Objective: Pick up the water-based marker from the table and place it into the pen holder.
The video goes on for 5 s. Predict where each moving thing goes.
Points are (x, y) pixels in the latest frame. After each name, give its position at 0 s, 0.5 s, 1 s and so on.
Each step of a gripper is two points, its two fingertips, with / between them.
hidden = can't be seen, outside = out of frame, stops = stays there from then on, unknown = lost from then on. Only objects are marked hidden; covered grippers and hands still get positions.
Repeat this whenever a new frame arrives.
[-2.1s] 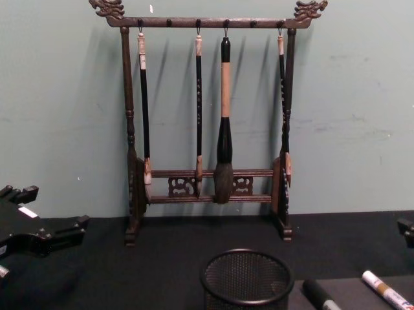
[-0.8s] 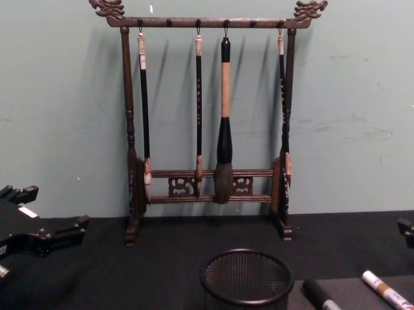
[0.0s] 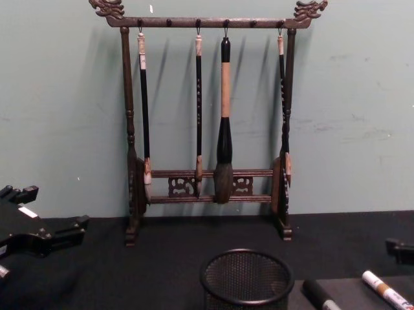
white marker with gold band: (401, 304) (401, 304) (401, 304) (401, 304) (401, 304) (401, 304) (397, 289) (391, 265) (385, 241) (353, 176) (284, 186)
robot's right gripper: (393, 245)/outside (379, 269)/outside (371, 292)/(412, 273) (371, 303)/(412, 283) (371, 305)/(413, 286) (371, 305)/(412, 285) (378, 300)/(404, 288) (390, 295)/(397, 292) (382, 266)/(389, 262) (337, 156)/(344, 154) (251, 150)/(259, 147)

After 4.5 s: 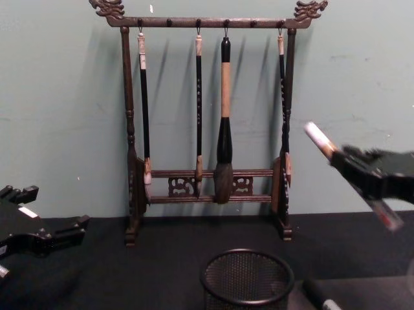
white marker with gold band: (353, 176) (284, 186) (239, 201) (229, 223) (230, 274) stops
robot's right gripper: (337, 156)/(344, 154) (251, 150)/(259, 147) (218, 184)/(225, 181) (212, 201)/(220, 198) (207, 202)/(222, 195) (195, 204)/(232, 189) (259, 132)/(304, 122) (330, 206)/(376, 189) (318, 271)/(362, 251) (303, 294)/(345, 272) (298, 302)/(340, 279)

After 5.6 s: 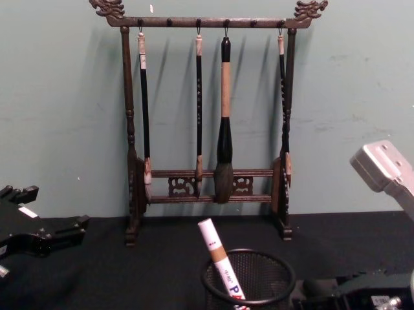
white marker with gold band: (229, 276) (229, 276) (229, 276) (229, 276) (229, 276) (229, 276) (229, 276) (229, 276) (228, 279) (226, 285) (223, 288)
gray marker with black cap: (331, 307) (331, 307) (332, 305) (332, 279) (308, 191) (264, 170) (237, 193) (233, 207) (233, 229) (233, 259) (233, 283)
robot's right gripper: (298, 304)/(340, 281) (304, 300)/(334, 284) (315, 294)/(326, 289) (313, 261)/(324, 257) (291, 145)/(303, 142) (232, 124)/(244, 123) (206, 155)/(219, 153) (204, 166)/(216, 163) (203, 174)/(215, 172) (203, 175)/(215, 173) (190, 176)/(224, 170)

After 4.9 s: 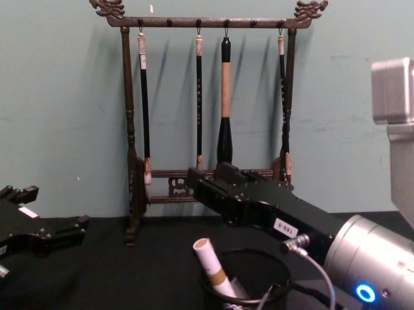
white marker with gold band: (224, 289) (220, 283) stops
robot's right gripper: (193, 176)/(222, 170) (184, 176)/(234, 166) (273, 103)/(322, 100) (353, 165)/(405, 157) (348, 235)/(398, 221) stops

